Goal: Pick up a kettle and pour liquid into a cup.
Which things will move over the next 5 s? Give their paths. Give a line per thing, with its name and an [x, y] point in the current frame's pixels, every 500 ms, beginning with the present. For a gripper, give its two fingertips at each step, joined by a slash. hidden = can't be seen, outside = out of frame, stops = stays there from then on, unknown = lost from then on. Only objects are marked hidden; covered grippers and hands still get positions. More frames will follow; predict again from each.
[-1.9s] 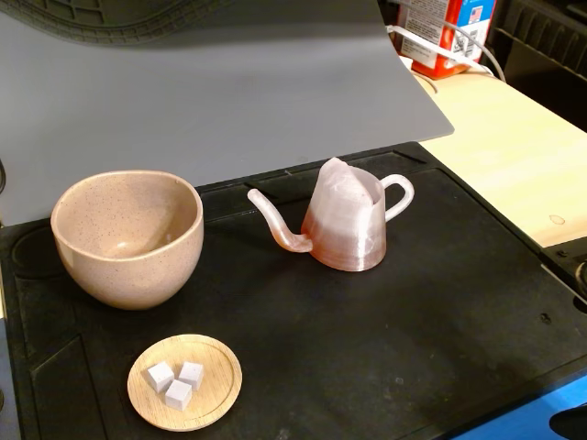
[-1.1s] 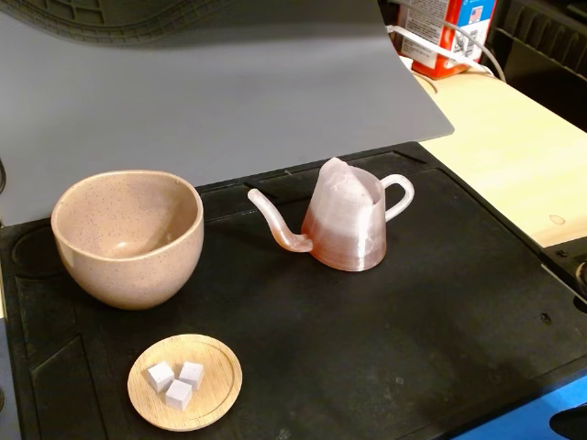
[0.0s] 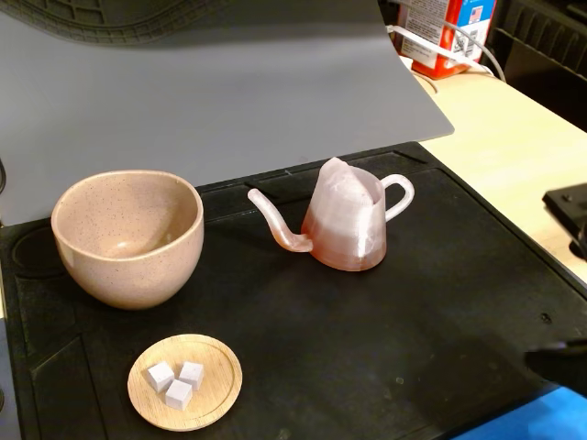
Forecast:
translucent pink kettle: [341, 218] [341, 218] [341, 218] [341, 218] [339, 218] [339, 217] [338, 216] [310, 164] [289, 129] [273, 123] [253, 92]
gripper: [560, 377]/[559, 377] [475, 210]/[474, 210] [436, 205]/[435, 206] [395, 178]/[380, 187] [400, 167]/[385, 177] [391, 158]/[377, 167] [394, 158]/[391, 159] [389, 70]/[386, 72] [341, 55]/[338, 58] [295, 19]/[293, 23] outside

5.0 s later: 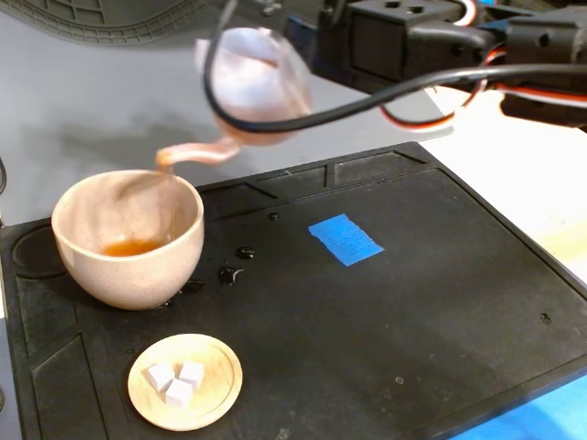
translucent pink kettle: [253, 92] [252, 94] [273, 84] [319, 146] [348, 201] [355, 215] [350, 220] [349, 217] [346, 216] stops
gripper: outside outside outside [387, 85]/[384, 87] [401, 141]/[399, 143] [405, 151]/[403, 153] [399, 162]/[397, 164] [395, 159]/[392, 161] [388, 151]/[373, 163] [383, 157]/[363, 178] [393, 177]/[373, 199]

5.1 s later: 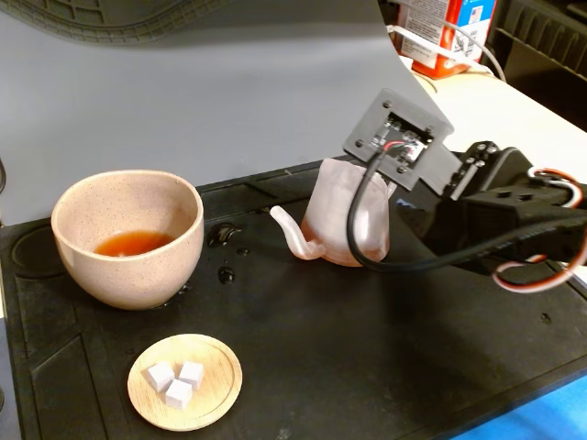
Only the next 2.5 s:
gripper: [399, 179]/[378, 202] [462, 172]/[460, 173] [512, 139]/[511, 139] [541, 168]/[541, 167] [560, 333]/[559, 333] outside

